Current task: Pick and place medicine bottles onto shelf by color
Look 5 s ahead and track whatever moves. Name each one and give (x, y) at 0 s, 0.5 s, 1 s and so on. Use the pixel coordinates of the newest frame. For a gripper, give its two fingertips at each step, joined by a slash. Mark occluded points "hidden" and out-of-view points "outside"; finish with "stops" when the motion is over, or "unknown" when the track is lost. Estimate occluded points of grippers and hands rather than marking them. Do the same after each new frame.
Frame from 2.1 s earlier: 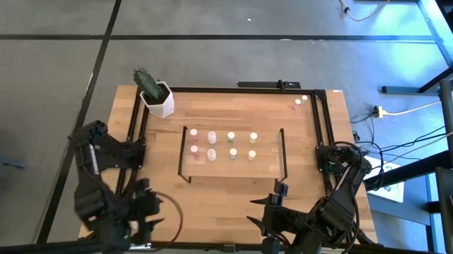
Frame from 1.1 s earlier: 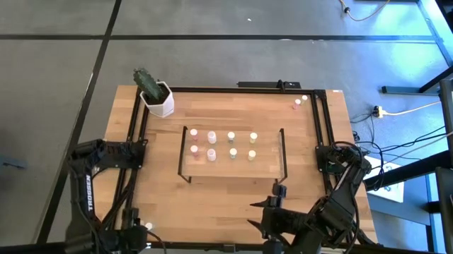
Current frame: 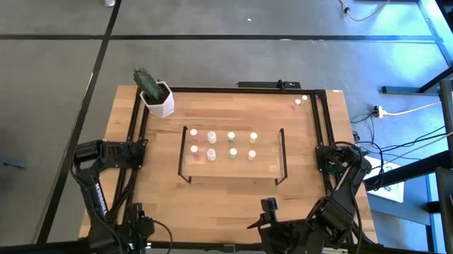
robot's left gripper: (149, 220)/(150, 234) (150, 219)/(151, 232) (150, 219)/(151, 232) (150, 220)/(152, 231) (150, 223)/(150, 229) (155, 226)/(156, 231) (183, 222)/(184, 227) (204, 211)/(205, 217) (210, 206)/(211, 211) (210, 207)/(211, 212) (212, 203)/(213, 208)
robot's right gripper: (250, 244)/(248, 228) (250, 244)/(248, 228) (250, 244)/(248, 228) (250, 244)/(248, 228) (250, 244)/(248, 228) (250, 244)/(248, 228) (248, 235)/(247, 220) (249, 234)/(248, 219) (253, 242)/(250, 227) stops

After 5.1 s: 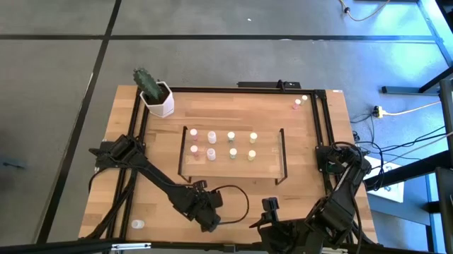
robot's left gripper: (212, 203)/(213, 208) (211, 201)/(213, 209) (210, 201)/(213, 211) (211, 201)/(213, 211) (202, 203)/(204, 215) (187, 211)/(189, 224) (183, 215)/(184, 228) (183, 215)/(184, 228) (184, 214)/(186, 226) stops
robot's right gripper: (253, 243)/(250, 227) (253, 243)/(250, 227) (253, 243)/(250, 227) (253, 243)/(250, 227) (253, 243)/(250, 227) (239, 239)/(238, 223) (216, 234)/(213, 221) (211, 218)/(209, 206) (210, 213)/(209, 201) (205, 227)/(203, 214) (201, 231)/(197, 219)

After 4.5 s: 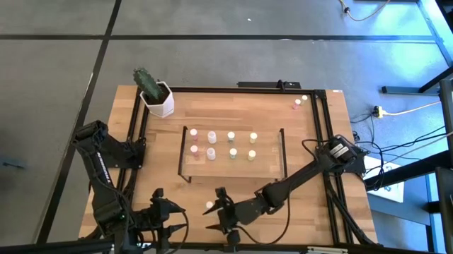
robot's right gripper: (205, 227)/(203, 214) (201, 231)/(197, 219) (207, 219)/(205, 208) (207, 215)/(205, 204) (207, 211)/(205, 201) (209, 213)/(207, 203) (208, 209)/(207, 201) (207, 212)/(207, 206) (207, 212)/(208, 205) (224, 189)/(225, 183) (229, 175)/(231, 169)

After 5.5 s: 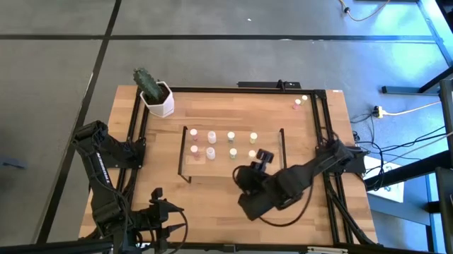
robot's left gripper: (185, 211)/(186, 224) (185, 210)/(187, 222) (187, 208)/(189, 220) (188, 206)/(190, 218) stops
robot's right gripper: (242, 174)/(244, 168) (247, 177)/(250, 170) (261, 173)/(264, 168) (237, 182)/(238, 176) (232, 175)/(233, 169) (230, 174)/(231, 168) stops

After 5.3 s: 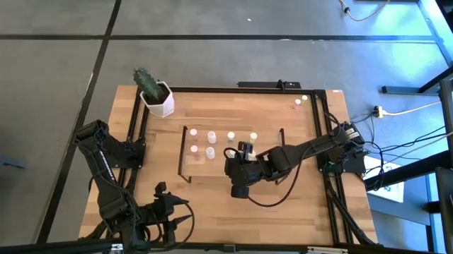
robot's left gripper: (189, 203)/(192, 215) (181, 215)/(182, 228) (161, 227)/(160, 240) (153, 231)/(152, 244) (148, 235)/(147, 248) (141, 228)/(141, 240) (140, 222)/(140, 234) (140, 223)/(140, 234) (139, 221)/(139, 232) (135, 217)/(136, 228) (135, 217)/(136, 227)
robot's right gripper: (227, 173)/(228, 164) (224, 183)/(224, 172) (235, 214)/(233, 201) (237, 218)/(234, 205) stops

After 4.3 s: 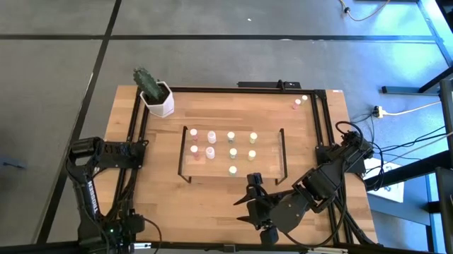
robot's left gripper: (138, 218)/(138, 229) (135, 217)/(136, 227) (136, 217)/(137, 228) (139, 221)/(139, 232) (139, 222)/(139, 231) (140, 224)/(140, 231) (157, 230)/(157, 238) (189, 214)/(189, 222) (205, 211)/(206, 218) (209, 207)/(211, 214) (210, 206)/(212, 213)
robot's right gripper: (237, 218)/(234, 205) (237, 218)/(234, 205) (237, 218)/(234, 205) (237, 218)/(234, 205) (237, 218)/(234, 205) (237, 218)/(234, 205) (238, 219)/(235, 206) (258, 215)/(255, 203) (261, 212)/(259, 199) stops

